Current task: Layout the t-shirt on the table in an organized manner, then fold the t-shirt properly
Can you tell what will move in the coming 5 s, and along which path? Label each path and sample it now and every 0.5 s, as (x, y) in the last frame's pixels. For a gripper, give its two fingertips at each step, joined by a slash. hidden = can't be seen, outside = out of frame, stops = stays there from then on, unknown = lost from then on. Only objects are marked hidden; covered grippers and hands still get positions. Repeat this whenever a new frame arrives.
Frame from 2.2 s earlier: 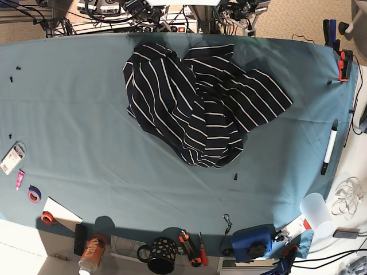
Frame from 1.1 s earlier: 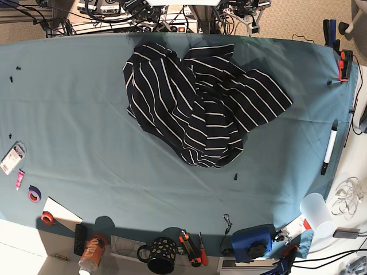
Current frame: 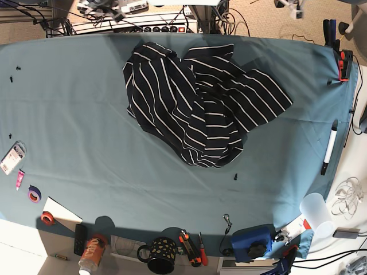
navy white-striped t-shirt: (201, 101) (201, 101) (201, 101) (201, 101) (201, 101) (201, 101) (206, 107) (200, 117) (194, 122) (192, 125) (190, 127)
robot's left gripper: (281, 7)/(281, 7) (284, 2)/(284, 2) (280, 27)/(279, 26) (279, 57)/(279, 57) (278, 64)/(265, 58) (278, 65)/(265, 59) (278, 65)/(265, 59) (278, 65)/(265, 59) (278, 69)/(265, 63) (278, 70)/(265, 64) (273, 90)/(257, 85)
robot's right gripper: outside outside (93, 43)/(93, 44) (89, 66)/(89, 66) (141, 39)/(129, 53) (157, 55)/(146, 68) (148, 107)/(147, 108) (132, 173)/(131, 174) (125, 205)/(124, 205) (111, 223)/(100, 224) (85, 169)/(75, 168)

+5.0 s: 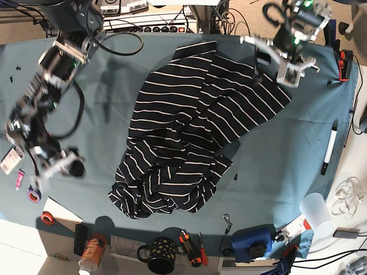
navy white-striped t-shirt: (190, 127) (190, 127) (190, 127) (190, 127) (221, 145) (228, 150) (228, 151) (228, 151) (228, 150) (228, 150) (233, 143)
robot's left gripper: (273, 90)/(257, 85) (290, 97)/(275, 95) (283, 97)/(270, 96) (278, 105)/(276, 105) (337, 172)/(335, 171) (334, 183)/(318, 182) (303, 162)/(289, 151) (299, 125)/(285, 117) (291, 114)/(278, 107) (281, 111)/(280, 111) (256, 63)/(255, 62)
robot's right gripper: (85, 169)/(75, 168) (64, 142)/(55, 140) (64, 141)/(56, 140) (65, 141)/(56, 140) (65, 139)/(57, 138) (66, 139)/(58, 138) (66, 139)/(57, 138) (66, 139)/(58, 138) (66, 139)/(58, 138) (66, 139)/(58, 138) (68, 141)/(59, 141)

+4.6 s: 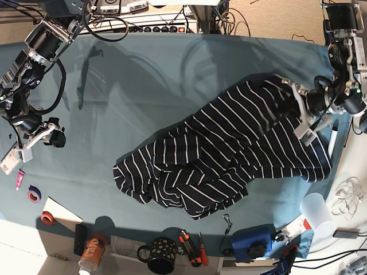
navy white-striped t-shirt: (228, 150) (234, 142) (236, 140) (236, 140) (236, 140) (235, 140) (209, 131) (202, 123) (195, 116) stops
robot's left gripper: (279, 115)/(278, 114) (254, 50)/(253, 49) (264, 43)/(263, 42) (264, 45)/(263, 43) (264, 45)/(263, 43) (263, 45)/(262, 44) (276, 56)/(275, 55) (291, 61)/(290, 60) (300, 65)/(297, 64) (304, 73)/(295, 66) (307, 78)/(298, 72)
robot's right gripper: (66, 139)/(58, 138) (71, 145)/(63, 145) (126, 142)/(117, 147) (160, 135)/(152, 141) (164, 138)/(163, 138) (123, 157)/(123, 157) (65, 115)/(65, 115) (47, 78)/(47, 78) (48, 68)/(45, 69) (20, 99)/(14, 100) (73, 133)/(65, 136)

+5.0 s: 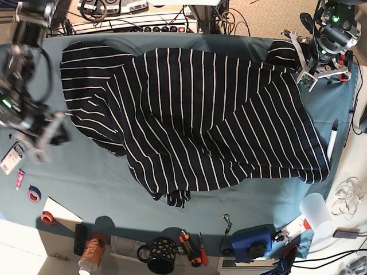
navy white-striped t-shirt: (194, 114) (194, 114) (193, 114) (180, 116) (175, 117) (175, 117) (175, 117) (175, 117) (177, 115) (180, 113) (181, 112)
robot's left gripper: (307, 78)/(298, 72) (307, 79)/(298, 73) (302, 78)/(292, 72) stops
robot's right gripper: (73, 133)/(65, 136) (104, 132)/(98, 135) (90, 132)/(89, 133) (42, 112)/(41, 112) (41, 89)/(37, 86) (20, 145)/(15, 143) (83, 160)/(76, 161) (88, 146)/(87, 146) (92, 127)/(91, 127) (96, 99)/(95, 99) (77, 141)/(69, 145)

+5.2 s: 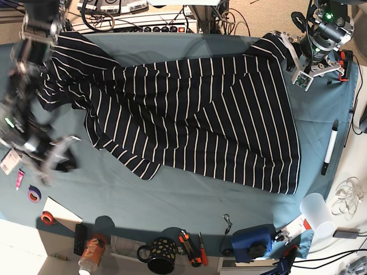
navy white-striped t-shirt: (181, 112) (181, 112) (181, 112) (181, 112) (181, 112) (181, 112) (180, 113) (172, 120) (160, 130) (157, 133) (154, 132)
robot's left gripper: (299, 78)/(290, 73) (299, 79)/(289, 74) (297, 80)/(287, 75) (297, 81)/(287, 76) (297, 81)/(287, 76) (297, 83)/(287, 78) (297, 83)/(287, 78) (297, 83)/(287, 78) (293, 83)/(283, 78) stops
robot's right gripper: (78, 159)/(70, 163) (133, 157)/(126, 160) (127, 160)/(126, 160) (106, 197)/(105, 197) (130, 166)/(122, 171) (130, 145)/(122, 150) (120, 151)/(120, 151) (95, 209)/(95, 209) (64, 241)/(63, 241) (67, 246)/(60, 247) (49, 239)/(41, 240)

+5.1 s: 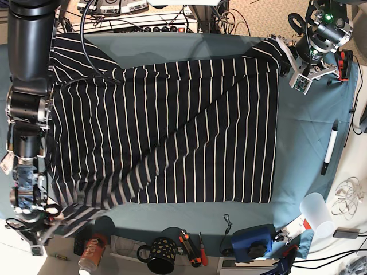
robot's left gripper: (293, 83)/(283, 78) (293, 82)/(283, 78) (300, 82)/(290, 77) (296, 81)/(286, 76) (296, 81)/(286, 76) (296, 81)/(286, 76) (296, 81)/(286, 76) (296, 81)/(286, 77) (288, 88)/(274, 75) (285, 68)/(273, 57) (277, 66)/(265, 54)
robot's right gripper: (45, 239)/(38, 239) (42, 225)/(35, 225) (32, 176)/(25, 177) (9, 122)/(4, 122) (28, 76)/(25, 76) (50, 56)/(47, 55) (80, 44)/(76, 43) (88, 40)/(87, 40) (74, 50)/(73, 49) stops

